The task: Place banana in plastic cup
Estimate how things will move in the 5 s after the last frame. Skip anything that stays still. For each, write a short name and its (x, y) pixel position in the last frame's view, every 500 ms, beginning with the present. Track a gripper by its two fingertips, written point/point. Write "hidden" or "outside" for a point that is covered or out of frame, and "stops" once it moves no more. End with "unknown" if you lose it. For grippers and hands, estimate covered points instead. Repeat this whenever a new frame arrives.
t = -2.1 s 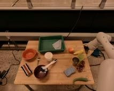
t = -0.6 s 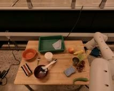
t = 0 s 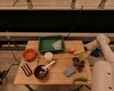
robot's right gripper: (84, 57)/(80, 48) (83, 58)/(79, 49) (82, 58)/(79, 49) (82, 58)/(79, 49) (83, 58)/(80, 50) (83, 58)/(80, 50) (83, 58)/(80, 50) (83, 58)/(80, 50) (83, 60)/(81, 51) (83, 60)/(82, 51) (83, 60)/(83, 51)

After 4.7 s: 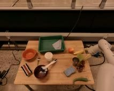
yellow banana: (79, 53) (79, 53) (79, 53) (78, 53) (77, 53) (76, 53) (77, 52) (78, 51) (79, 51) (81, 51) (82, 52)
robot's right gripper: (83, 60)/(83, 51) (83, 59)/(83, 51) (84, 58)/(84, 50) (82, 58)/(82, 49) (82, 57)/(82, 51) (80, 54)/(80, 53) (81, 53)/(81, 52) (83, 52)/(83, 51) (84, 51)/(84, 51) (86, 51)/(86, 50) (88, 51)/(88, 51)

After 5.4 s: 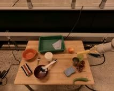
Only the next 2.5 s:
yellow banana: (84, 53) (85, 53) (85, 53) (85, 54) (84, 56) (82, 56)
robot's right gripper: (89, 52)/(89, 52) (91, 53)/(91, 53) (91, 56)/(92, 51) (91, 58)/(92, 47) (91, 57)/(91, 46) (91, 57)/(91, 46)

